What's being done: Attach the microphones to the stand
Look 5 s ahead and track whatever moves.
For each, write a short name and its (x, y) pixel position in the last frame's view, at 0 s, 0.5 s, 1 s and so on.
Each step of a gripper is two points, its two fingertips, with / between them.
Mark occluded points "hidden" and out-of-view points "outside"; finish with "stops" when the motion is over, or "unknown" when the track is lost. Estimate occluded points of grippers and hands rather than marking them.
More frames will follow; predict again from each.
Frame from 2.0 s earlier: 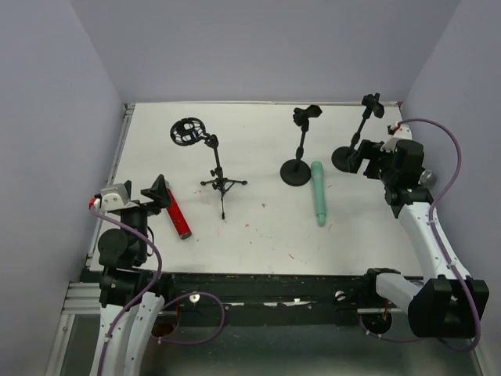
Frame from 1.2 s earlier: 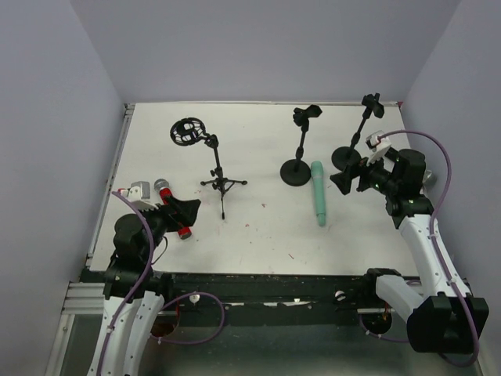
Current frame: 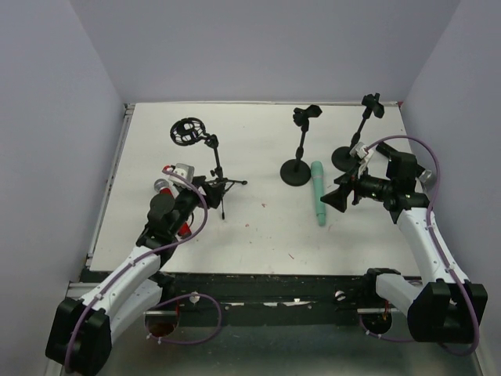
red glitter microphone: (173, 209) (173, 209) (173, 209) (173, 209) (173, 209) (173, 209) (173, 209) (173, 208) (174, 206) (178, 199) (182, 183)
black tripod stand with ring mount: (212, 161) (212, 161) (216, 160) (247, 179) (268, 186) stops
robot's left gripper: (206, 176)/(225, 182) (216, 151)/(228, 155) (226, 153)/(226, 153) (255, 176)/(255, 176) (279, 188)/(279, 188) (256, 182)/(270, 198) (184, 196)/(205, 190) (171, 198)/(191, 182) (167, 209)/(184, 194) (166, 209)/(180, 196) (172, 202)/(179, 196)

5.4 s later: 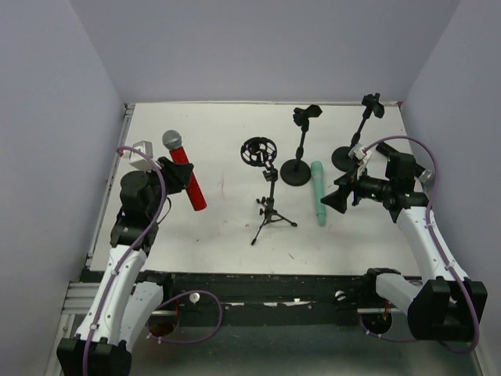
red glitter microphone: (185, 171) (217, 130) (244, 107) (248, 105) (251, 107) (252, 110) (252, 111) (254, 109) (246, 112) (252, 114) (260, 137)
robot's left gripper: (184, 166)/(192, 164) (226, 126)/(233, 136) (246, 99)/(253, 108) (250, 97)/(257, 105) (252, 100)/(259, 107) (254, 103)/(261, 110) (254, 105)/(261, 111) (257, 105)/(263, 110) (248, 108)/(254, 113) (254, 112)/(261, 116) (262, 135)/(268, 139)

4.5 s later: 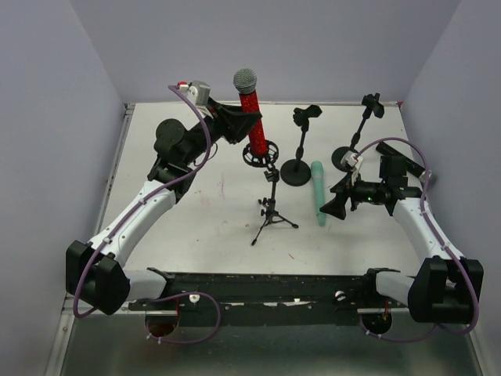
red glitter microphone: (251, 112) (260, 137) (258, 140) (260, 142) (259, 142) (259, 142) (259, 142) (259, 142) (259, 140) (188, 74) (141, 56)
black tripod stand with ring mount: (270, 186) (270, 186) (270, 186) (270, 186) (270, 186) (270, 186) (270, 186) (270, 186) (268, 185) (210, 124) (169, 105)
robot's left gripper: (254, 111)/(261, 115) (262, 133)/(268, 137) (260, 139)/(266, 144) (251, 135)/(267, 145) (218, 147)/(238, 157) (243, 200)/(256, 219) (264, 183)/(277, 204) (275, 178)/(282, 188) (278, 181)/(278, 181) (218, 111)/(218, 111) (172, 82)/(172, 82)

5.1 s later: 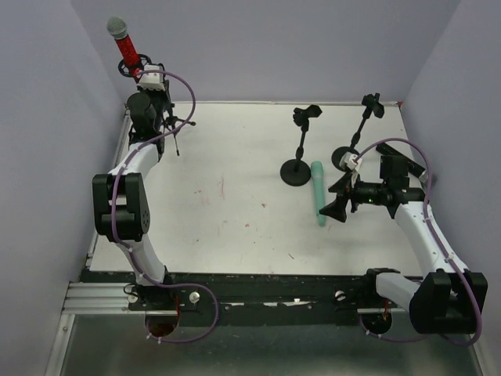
red glitter microphone: (128, 52) (121, 61) (116, 70) stops
black tripod stand with ring mount: (158, 99) (153, 104) (151, 108) stops
robot's left gripper: (163, 80)/(163, 80) (155, 84)/(155, 84) (153, 88)/(155, 88) (144, 92)/(161, 92) (132, 118)/(158, 114) (154, 150)/(178, 146) (190, 171)/(210, 176) (190, 172)/(211, 179) stops
robot's right gripper: (320, 210)/(329, 190) (320, 211)/(328, 192) (320, 212)/(328, 192) (320, 212)/(328, 192) (320, 211)/(329, 190) (322, 199)/(334, 180) (341, 170)/(363, 158) (351, 169)/(372, 163) (350, 174)/(370, 165) (343, 201)/(358, 186) (344, 200)/(363, 191)

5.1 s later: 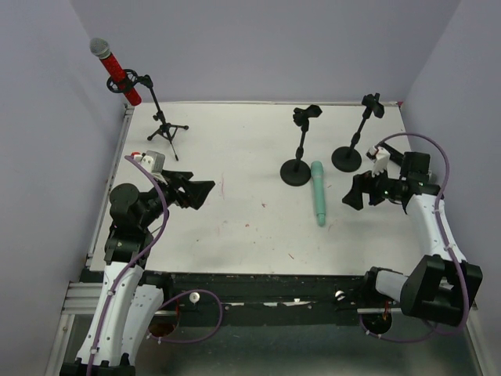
mint green microphone: (319, 193) (319, 193) (319, 193) (325, 192) (328, 187) (333, 178) (333, 177) (332, 177) (332, 177) (331, 178) (328, 181)
black round-base stand with clip: (299, 150) (299, 150) (299, 150) (299, 150) (299, 150) (299, 150) (299, 150) (296, 154) (288, 163) (281, 172) (269, 186)
robot's left gripper: (194, 173)/(213, 181) (193, 173)/(213, 181) (192, 172)/(212, 179) (192, 172)/(212, 178) (206, 176)/(219, 188) (260, 180)/(270, 200) (292, 128)/(305, 148) (299, 123)/(310, 139) (308, 125)/(311, 129) (293, 139)/(296, 143) (268, 170)/(271, 175)
robot's right gripper: (342, 200)/(361, 190) (317, 202)/(335, 193) (317, 197)/(332, 193) (320, 198)/(329, 196) (325, 191)/(334, 188) (329, 186)/(337, 183) (330, 185)/(338, 182) (330, 185)/(337, 182) (330, 185)/(337, 182) (329, 186)/(337, 183) (325, 190)/(331, 186)

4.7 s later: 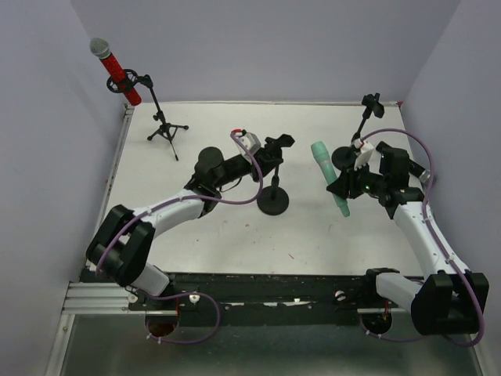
mint green microphone: (331, 179) (326, 182) (323, 186) (319, 189) (316, 191) (315, 193) (315, 193) (315, 193) (317, 177) (302, 154) (282, 156)
black round-base stand with clip: (275, 179) (265, 191) (261, 195) stops
robot's left gripper: (280, 154)/(283, 158) (263, 170)/(268, 179) (237, 178)/(253, 202) (229, 151)/(241, 180) (242, 150)/(248, 178) (250, 145)/(254, 170) (253, 148)/(256, 173) (257, 155)/(259, 176) (258, 162)/(259, 170) stops
robot's right gripper: (328, 187)/(335, 183) (323, 193)/(329, 187) (322, 196)/(327, 190) (320, 200)/(323, 193) (318, 202)/(321, 196) (318, 204)/(320, 197) (318, 204)/(320, 197) (318, 204)/(320, 198) (319, 193)/(322, 186) (311, 159)/(312, 150) (284, 173)/(282, 164)

